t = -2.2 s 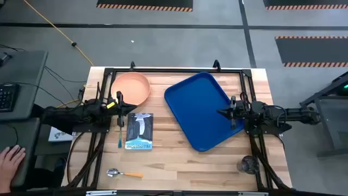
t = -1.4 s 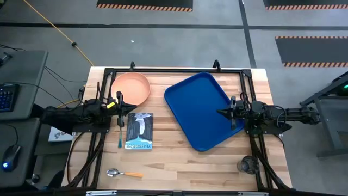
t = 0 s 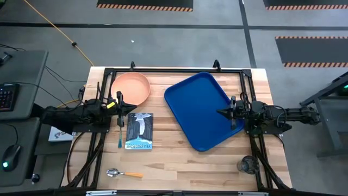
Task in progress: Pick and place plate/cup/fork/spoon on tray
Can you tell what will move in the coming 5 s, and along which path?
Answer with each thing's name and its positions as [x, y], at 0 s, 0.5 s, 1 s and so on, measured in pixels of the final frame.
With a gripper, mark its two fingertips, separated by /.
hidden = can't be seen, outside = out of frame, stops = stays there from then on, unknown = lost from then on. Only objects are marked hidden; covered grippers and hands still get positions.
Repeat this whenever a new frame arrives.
pink plate: [130, 89] [130, 89] [130, 89] [130, 89] [130, 89] [130, 89] [130, 89] [130, 89] [131, 88] [137, 82] [161, 66]
left gripper: [137, 106]/[137, 107] [137, 106]/[137, 107] [137, 106]/[137, 107] [133, 100]/[133, 102] [140, 92]/[141, 94] [143, 91]/[146, 94] [140, 94]/[144, 99] [138, 97]/[142, 103] [140, 99]/[141, 101] [146, 94]/[148, 96] [167, 84]/[168, 86]

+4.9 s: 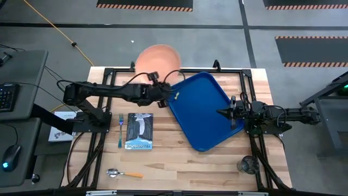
pink plate: [158, 65] [176, 70] [195, 91] [195, 95] [195, 99] [194, 97] stops
left gripper: [165, 83]/[166, 85] [176, 88]/[177, 90] [194, 108]/[194, 111] [194, 111]/[195, 114] [195, 114]/[196, 117] [194, 110]/[195, 118] [192, 110]/[194, 120] [173, 101]/[174, 112] [157, 95]/[157, 104] [153, 94]/[154, 102] [153, 94]/[154, 102]

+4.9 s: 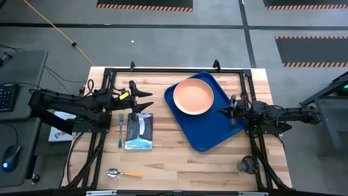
dark translucent cup: [248, 164] [248, 164] [248, 164] [248, 164] [248, 164] [248, 164] [248, 164] [248, 164] [248, 164] [233, 159] [221, 138]
right gripper: [217, 110]/[217, 111] [225, 94]/[225, 97] [233, 102]/[228, 110] [239, 122]/[244, 130] [245, 151]/[253, 155] [245, 158]/[255, 163] [245, 159]/[255, 164] [245, 160]/[255, 166] [245, 160]/[253, 166] [234, 154]/[241, 162] [224, 132]/[229, 143]

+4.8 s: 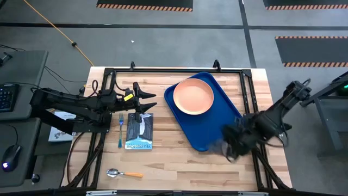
dark translucent cup: [219, 147] [225, 125] [229, 123] stops
left gripper: [156, 95]/[157, 103] [156, 95]/[157, 103] [156, 95]/[157, 103] [156, 95]/[157, 103] [156, 95]/[157, 103] [156, 95]/[157, 103] [156, 95]/[157, 103] [156, 95]/[157, 103] [159, 96]/[160, 103] [157, 100]/[157, 107] [139, 117]/[133, 123]
right gripper: [222, 142]/[228, 151] [226, 119]/[229, 130] [230, 117]/[232, 128] [231, 115]/[234, 128] [231, 112]/[234, 127] [226, 107]/[228, 121] [215, 102]/[214, 113] [203, 97]/[200, 106] [203, 96]/[200, 105] [203, 94]/[200, 104] [204, 92]/[200, 102]

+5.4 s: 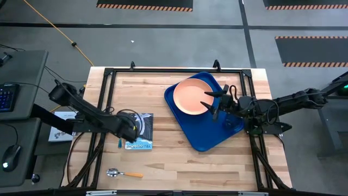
iridescent teal fork: [120, 131] [120, 131] [120, 131] [125, 133] [129, 134] [129, 134] [126, 134] hidden hidden [181, 118] [191, 121]
Yellowstone book: [139, 131] [139, 131] [139, 131] [144, 133] [149, 134] stops
left gripper: [129, 129]/[120, 132] [127, 132]/[117, 132] [127, 131]/[117, 131] [131, 133]/[122, 133] [135, 134]/[126, 134] [134, 134]/[127, 134] [127, 134]/[125, 134] [130, 130]/[128, 130] [162, 120]/[161, 122] [182, 112]/[182, 114] [182, 110]/[183, 113]
right gripper: [204, 92]/[200, 101] [204, 91]/[200, 101] [204, 92]/[200, 101] [204, 92]/[200, 102] [204, 93]/[200, 102] [204, 93]/[200, 102] [204, 93]/[200, 102] [204, 92]/[200, 101] [201, 99]/[200, 110] [198, 107]/[199, 118] [196, 109]/[197, 119]

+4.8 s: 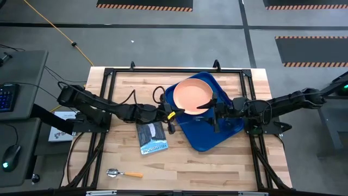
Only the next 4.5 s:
iridescent teal fork: [190, 118] [191, 127] [192, 135] [192, 137] [192, 137] [193, 135] [193, 133] [193, 128] [194, 109] [192, 99]
left gripper: [184, 109]/[185, 111] [180, 112]/[180, 117] [175, 114]/[176, 122] [172, 114]/[173, 122] [170, 112]/[172, 120] [170, 112]/[171, 119] [169, 111]/[171, 118] [168, 109]/[170, 115] [170, 106]/[171, 110] [176, 94]/[177, 97]
right gripper: [196, 108]/[196, 119] [196, 110]/[198, 120] [196, 112]/[199, 122] [195, 120]/[198, 130] [196, 130]/[199, 140] [196, 134]/[198, 141] [196, 134]/[196, 137] [194, 127]/[194, 129] [194, 108]/[194, 110] [191, 97]/[191, 99]

